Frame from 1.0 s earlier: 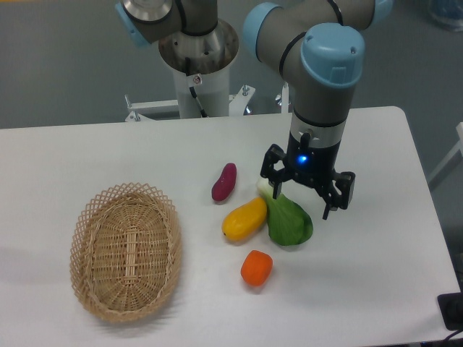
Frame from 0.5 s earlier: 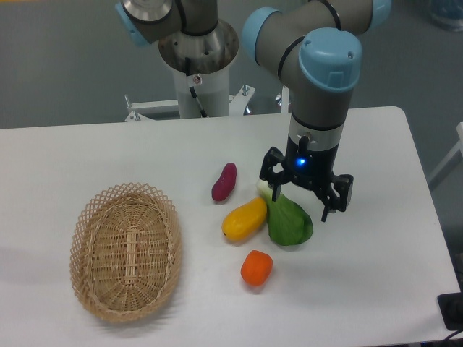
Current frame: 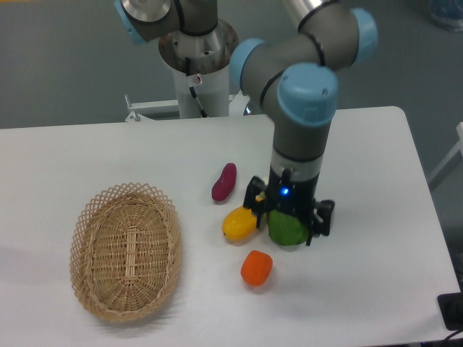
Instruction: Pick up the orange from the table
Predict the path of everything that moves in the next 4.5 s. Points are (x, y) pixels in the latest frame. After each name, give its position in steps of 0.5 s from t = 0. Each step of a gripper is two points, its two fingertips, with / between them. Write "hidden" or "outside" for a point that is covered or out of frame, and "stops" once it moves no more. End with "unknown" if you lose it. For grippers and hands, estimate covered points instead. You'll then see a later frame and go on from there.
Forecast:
orange fruit: (256, 268) (256, 268) (256, 268) (256, 268) (256, 268) (256, 270) (267, 264) (288, 228) (296, 200) (296, 197)
gripper: (307, 241)/(261, 225) (276, 271)/(237, 254) (276, 277)/(239, 260) (272, 273)/(236, 256) (268, 274)/(239, 261) (263, 272)/(246, 264) (277, 272)/(258, 263) (301, 231)/(278, 220) (306, 204)/(285, 191) (307, 203)/(285, 191)

